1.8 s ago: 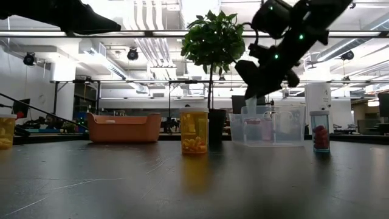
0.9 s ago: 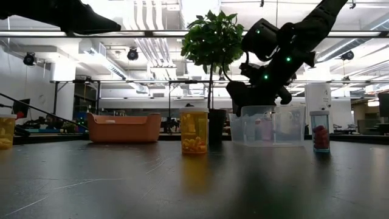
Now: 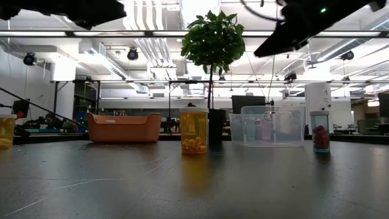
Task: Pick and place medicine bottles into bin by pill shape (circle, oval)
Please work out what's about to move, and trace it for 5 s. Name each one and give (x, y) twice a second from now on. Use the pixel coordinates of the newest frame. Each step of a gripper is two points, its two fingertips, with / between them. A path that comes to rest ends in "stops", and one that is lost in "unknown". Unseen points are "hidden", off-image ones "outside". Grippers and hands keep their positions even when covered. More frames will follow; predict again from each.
left gripper: (126, 14)/(124, 5) (147, 16)/(148, 4) (108, 45)/(114, 30) (41, 84)/(55, 74) outside outside outside outside outside outside outside
right gripper: (255, 54)/(258, 56) (263, 22)/(264, 24) (270, 7)/(270, 10) stops

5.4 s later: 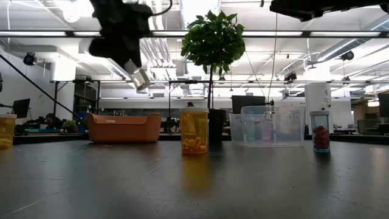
clear pill bottle with white cap: (137, 75) (136, 97) (137, 126) (139, 128) stops
left gripper: (128, 72)/(139, 66) (129, 91)/(140, 91) (133, 119)/(142, 121) (135, 120)/(143, 122) (136, 120)/(145, 122) (136, 120)/(145, 122) (137, 117)/(146, 118) (150, 87)/(159, 86) (159, 61)/(164, 59) (161, 49)/(165, 46) (161, 38)/(165, 36)
right gripper: (270, 7)/(270, 10) (270, 7)/(270, 10) (270, 8)/(270, 11) (270, 8)/(270, 11) (270, 8)/(270, 11) (270, 8)/(270, 11) (270, 8)/(270, 11) (270, 8)/(270, 11) (269, 12)/(268, 18) (264, 33)/(261, 43) (279, 51)/(280, 61)

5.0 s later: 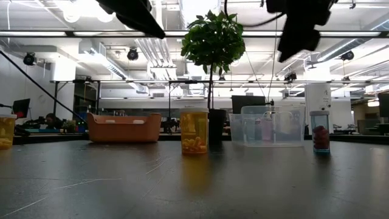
blue bottle with red pills: (320, 131) (320, 131) (320, 131) (320, 131) (320, 131) (315, 125) (279, 87) (206, 41) (194, 35) (194, 34) hidden
left gripper: (161, 38)/(165, 36) (150, 41)/(154, 38) (142, 42)/(145, 39) (141, 43)/(144, 40) (141, 42)/(144, 39) (142, 42)/(145, 39) (148, 41)/(151, 38) (164, 48)/(168, 43) (184, 55)/(190, 47) (191, 57)/(194, 53) (196, 40)/(197, 34)
right gripper: (279, 51)/(280, 61) (322, 60)/(328, 68) (322, 78)/(317, 75) (324, 104)/(319, 103) (320, 119)/(317, 118) (315, 116)/(313, 115) (281, 80)/(279, 77) (208, 37)/(205, 33) (196, 35)/(193, 31) (199, 33)/(196, 29) (210, 22)/(209, 21)

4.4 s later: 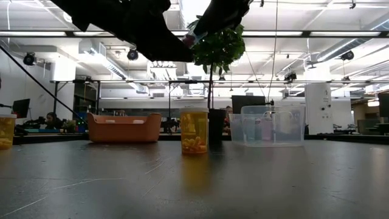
blue bottle with red pills: (194, 34) hidden hidden hidden (210, 2) (207, 3) (202, 5) (201, 9) (214, 24) (220, 48) (220, 47)
left gripper: (190, 61)/(194, 57) (195, 44)/(196, 38) (199, 27)/(199, 19) (203, 13)/(201, 4) (206, 14)/(206, 5) (207, 14)/(208, 6) (207, 15)/(208, 7) (208, 29)/(207, 18) (190, 40)/(185, 27) (218, 26)/(223, 12) (222, 34)/(227, 23)
right gripper: (196, 35)/(194, 31) (207, 24)/(206, 23) (218, 13)/(219, 15) (224, 4)/(226, 8) (210, 2)/(211, 6) (201, 2)/(202, 7) (196, 4)/(198, 9) (192, 5)/(194, 12) (208, 26)/(209, 30) (215, 51)/(216, 54) (215, 49)/(216, 54)

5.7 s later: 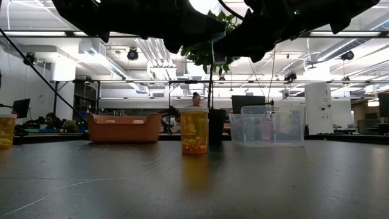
blue bottle with red pills: (219, 46) (215, 45) (176, 65) (138, 85) (127, 112) (123, 126) (124, 130) stops
left gripper: (221, 32)/(226, 27) (218, 35)/(222, 30) (177, 56)/(183, 53) (137, 77)/(144, 76) (124, 105)/(133, 105) (118, 119)/(129, 119) (118, 122)/(131, 122) (118, 122)/(131, 122) (116, 122)/(133, 121) (117, 111)/(137, 111) (129, 87)/(146, 84)
right gripper: (213, 46)/(215, 52) (222, 35)/(221, 46) (229, 35)/(229, 43) (236, 34)/(237, 40) (238, 49)/(241, 53) (238, 54)/(243, 58) stops

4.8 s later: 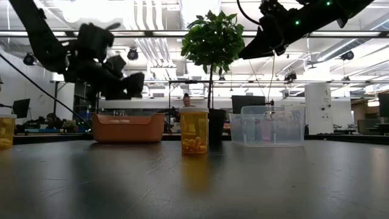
left gripper: (120, 97)/(142, 96) (140, 73)/(152, 66) (152, 50)/(152, 36) (153, 40)/(150, 24) (148, 13)/(138, 5) (146, 9)/(134, 0) (146, 2)/(134, 0) (135, 0)/(127, 0) (136, 0)/(127, 0) (137, 0)/(128, 0) (145, 0)/(137, 0)
right gripper: (238, 55)/(244, 58) (240, 59)/(245, 62) (243, 60)/(246, 66) (237, 12)/(236, 20) (256, 4)/(258, 20) (299, 12)/(309, 28) outside outside outside (378, 55)/(377, 51) (296, 54)/(300, 55)

